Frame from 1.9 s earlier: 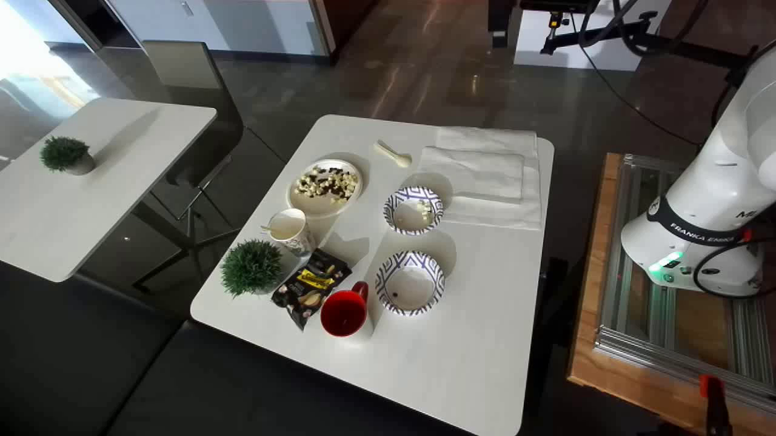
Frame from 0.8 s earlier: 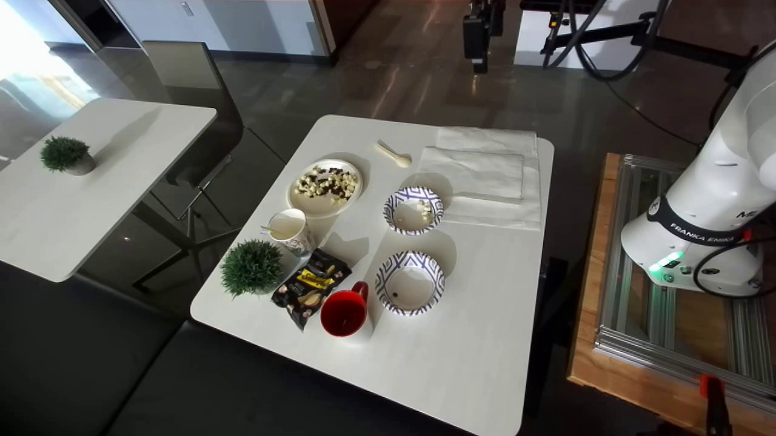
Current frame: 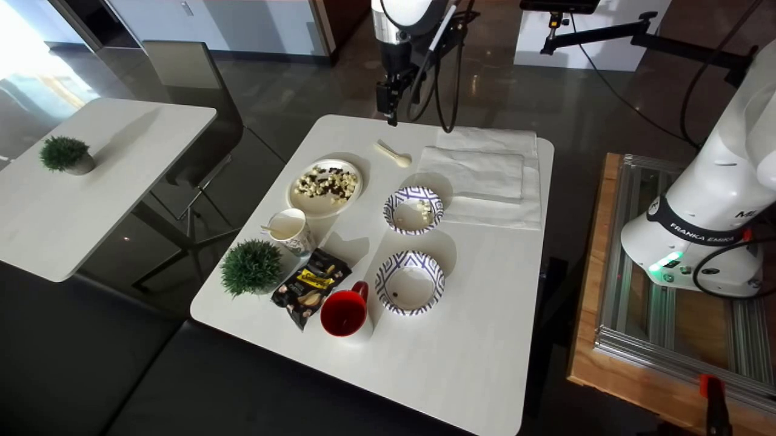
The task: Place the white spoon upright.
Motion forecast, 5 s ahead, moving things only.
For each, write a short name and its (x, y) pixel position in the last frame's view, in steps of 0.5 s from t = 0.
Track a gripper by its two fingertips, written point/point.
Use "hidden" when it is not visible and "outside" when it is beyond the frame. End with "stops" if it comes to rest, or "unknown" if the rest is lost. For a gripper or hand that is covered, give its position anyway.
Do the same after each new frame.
gripper: (415, 103)/(394, 123) (401, 112)/(381, 129) (398, 113)/(378, 128) (400, 123)/(381, 138) (395, 137)/(375, 150) (389, 140)/(371, 152) (387, 145)/(371, 157) (387, 146)/(371, 157) (388, 148)/(374, 158) stops

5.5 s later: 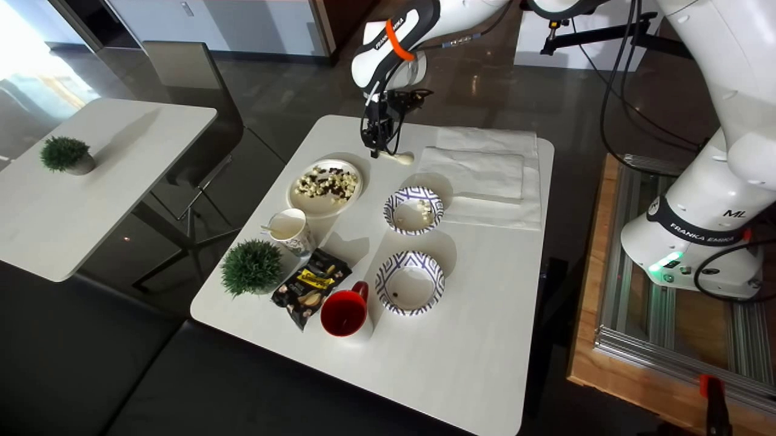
white plastic spoon: (393, 154) (391, 158) (386, 156) (382, 153) (386, 137) (388, 130) hidden hidden hidden hidden hidden
gripper: (381, 153)/(375, 157) (378, 155)/(375, 157) (378, 155)/(375, 157) (370, 149)/(367, 151) (374, 130)/(371, 133) (377, 122)/(376, 126) (378, 121)/(377, 126) (376, 122)/(375, 128) (375, 115)/(374, 120) (367, 98)/(367, 103) (366, 101)/(366, 106)

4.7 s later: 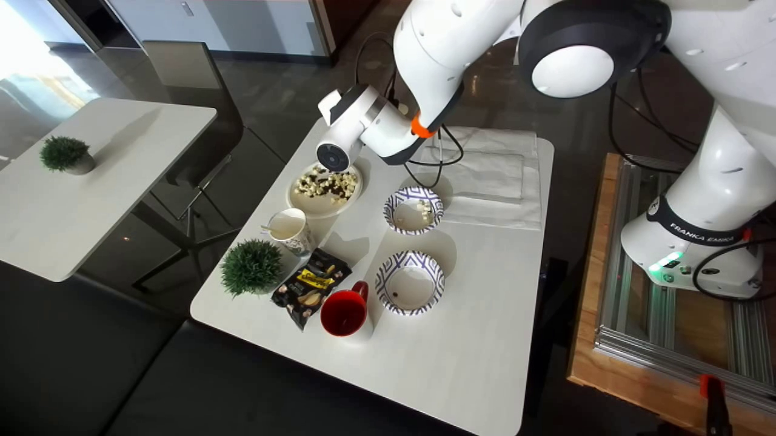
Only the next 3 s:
gripper: (366, 98)/(366, 104) (367, 101)/(366, 106) (367, 96)/(365, 110) (366, 94)/(364, 114) (357, 53)/(356, 89) (368, 1)/(365, 41) (373, 41)/(366, 75)

